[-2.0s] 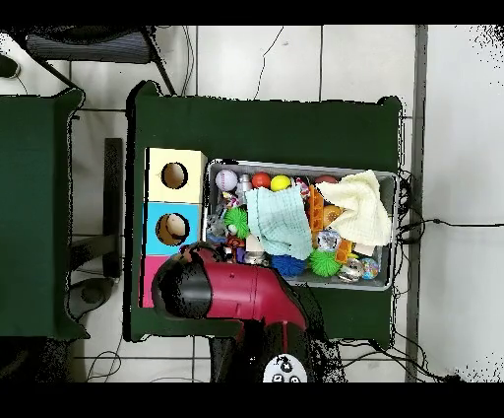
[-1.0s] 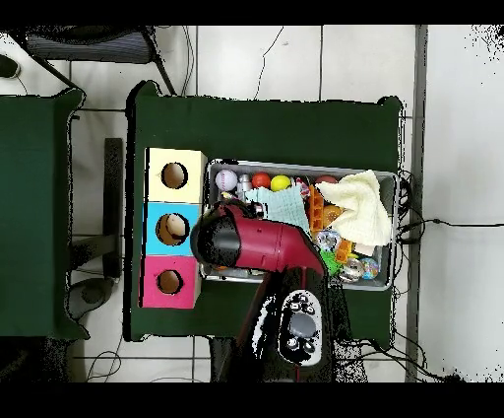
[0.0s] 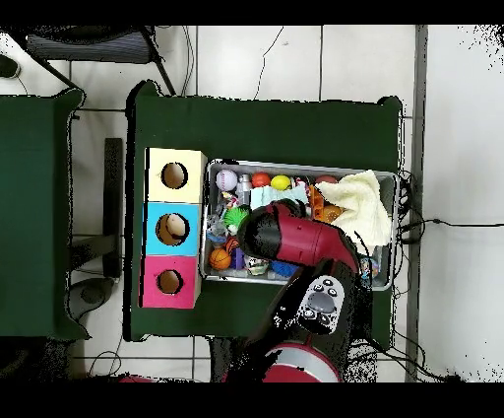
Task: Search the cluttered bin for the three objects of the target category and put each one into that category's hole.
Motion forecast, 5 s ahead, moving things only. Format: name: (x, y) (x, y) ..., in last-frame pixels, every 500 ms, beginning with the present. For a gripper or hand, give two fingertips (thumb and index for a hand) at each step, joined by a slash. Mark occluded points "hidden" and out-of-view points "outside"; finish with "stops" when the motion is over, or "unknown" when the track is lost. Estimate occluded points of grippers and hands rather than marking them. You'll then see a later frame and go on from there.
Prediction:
light blue cloth: (282, 220) (287, 220) (291, 219) (285, 218) (277, 221) (271, 252) (261, 272) (260, 273) (257, 269) (251, 264) (251, 260)
small purple cup: hidden (5, 192) (6, 207) stops
gripper: (295, 204)/(311, 205) (300, 213)/(315, 214) (305, 209)/(305, 209) (298, 206)/(298, 206) (289, 215)/(289, 215) (265, 245)/(265, 245) (249, 281)/(249, 281) (242, 297)/(242, 297) (236, 280)/(236, 280) (230, 264)/(230, 264) (229, 259)/(229, 259)

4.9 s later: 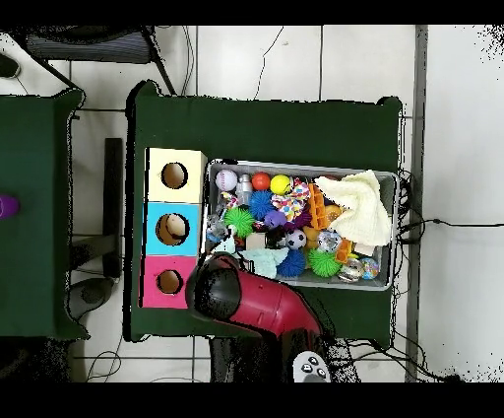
light blue cloth: (250, 262) (254, 253) (268, 243) (289, 227) (306, 211) (315, 207) stops
orange bowl: hidden hidden hidden hidden hidden hidden hidden hidden hidden (26, 144) (16, 176)
human hand: outside outside outside outside outside outside outside outside outside (14, 110)/(34, 114) (6, 123)/(17, 132)
gripper: (228, 259)/(228, 259) (242, 248)/(242, 248) (268, 230)/(268, 230) (299, 210)/(299, 210) (338, 190)/(338, 190) (349, 194)/(364, 194) (340, 201)/(358, 202) (296, 212)/(312, 216) (260, 209)/(275, 212) (240, 224)/(255, 225) (227, 267)/(242, 267)

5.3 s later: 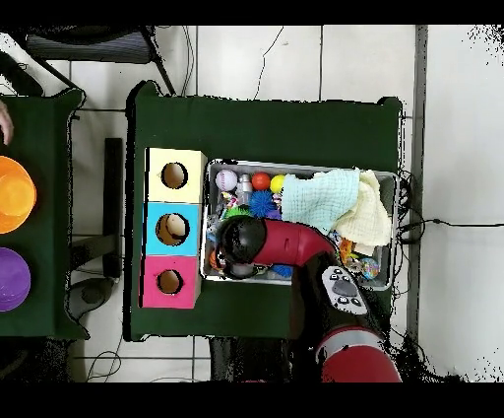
green spiky ball with eyes: (239, 222) (237, 220) (237, 219) (237, 215) (238, 212) hidden hidden hidden hidden (237, 205) (235, 220)
human hand: (1, 131)/(6, 143) (0, 110)/(1, 117) outside outside outside outside outside outside outside outside outside
gripper: (229, 265)/(244, 264) (231, 239)/(245, 237) (230, 238)/(244, 236) (229, 238)/(243, 235) (227, 236)/(241, 233) (227, 235)/(230, 235) (227, 235)/(230, 234) (229, 227)/(230, 226) (228, 208)/(228, 208) (238, 212)/(238, 212) (235, 226)/(235, 226)

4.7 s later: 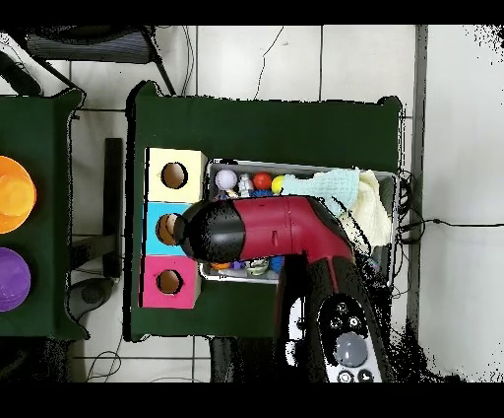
green spiky ball with eyes: hidden (235, 220) (224, 241) (221, 246) (217, 252) (214, 259) (213, 262) (213, 261) (215, 254) (219, 244) (220, 243)
orange striped tiger toy: hidden hidden hidden hidden (201, 278) (192, 287) (182, 286) (176, 276) (178, 267) (175, 267) (171, 269)
gripper: (238, 217)/(238, 217) (230, 236)/(230, 236) (218, 254)/(218, 254) (208, 266)/(208, 266) (199, 281)/(199, 281) (194, 289)/(194, 289) (181, 289)/(181, 289) (172, 279)/(172, 279) (174, 253)/(178, 254) (166, 253)/(183, 256) (164, 263)/(180, 265)

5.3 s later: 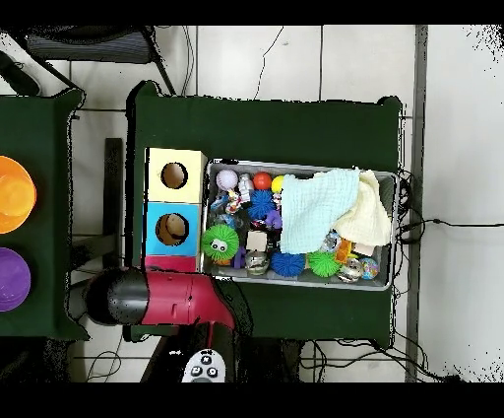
gripper: (158, 280)/(175, 282) (169, 273)/(169, 273) (167, 256)/(184, 260) (167, 272)/(184, 275) (178, 282)/(178, 282) (178, 290)/(178, 290) (184, 291)/(184, 291) (186, 279)/(186, 279) (183, 278)/(183, 278) (183, 284)/(183, 284) (181, 289)/(181, 289)

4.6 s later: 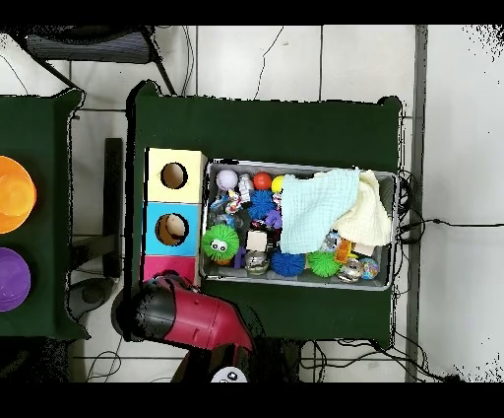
gripper: (183, 284)/(183, 284) (181, 289)/(181, 289) (178, 273)/(178, 273) (173, 277)/(173, 277) (170, 279)/(170, 279) (168, 283)/(168, 283) (159, 284)/(164, 285) (151, 284)/(168, 290) (152, 284)/(168, 289) (153, 280)/(169, 286) (152, 271)/(169, 275)

